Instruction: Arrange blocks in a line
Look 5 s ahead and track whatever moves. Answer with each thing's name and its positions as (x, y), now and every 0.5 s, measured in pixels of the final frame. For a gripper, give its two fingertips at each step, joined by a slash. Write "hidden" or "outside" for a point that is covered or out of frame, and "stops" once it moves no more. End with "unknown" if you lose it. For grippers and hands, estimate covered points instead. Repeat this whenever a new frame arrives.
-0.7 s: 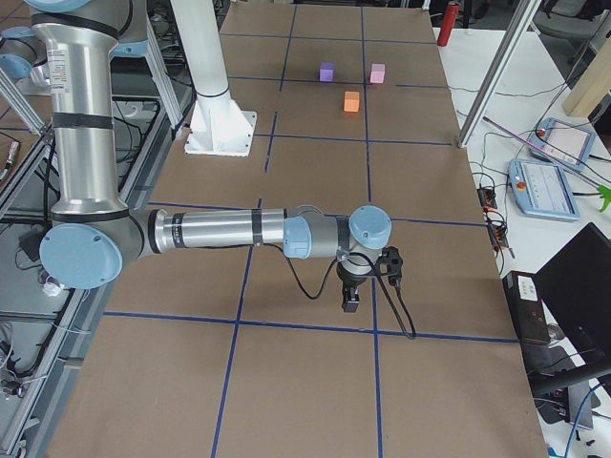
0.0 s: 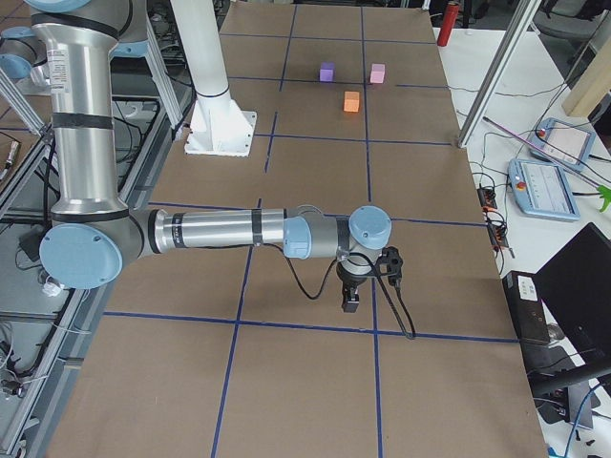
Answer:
orange block: (351, 101) (351, 101) (351, 101) (351, 101) (351, 101) (351, 101) (354, 97) (356, 83) (351, 71) stops
right gripper: outside outside (363, 57)/(365, 52) (361, 71)/(362, 64) (359, 90)/(358, 82) (355, 103)/(354, 94) (354, 102)/(354, 94) (356, 87)/(357, 79) (350, 74)/(352, 67) (355, 64)/(356, 57) (360, 54)/(361, 47)

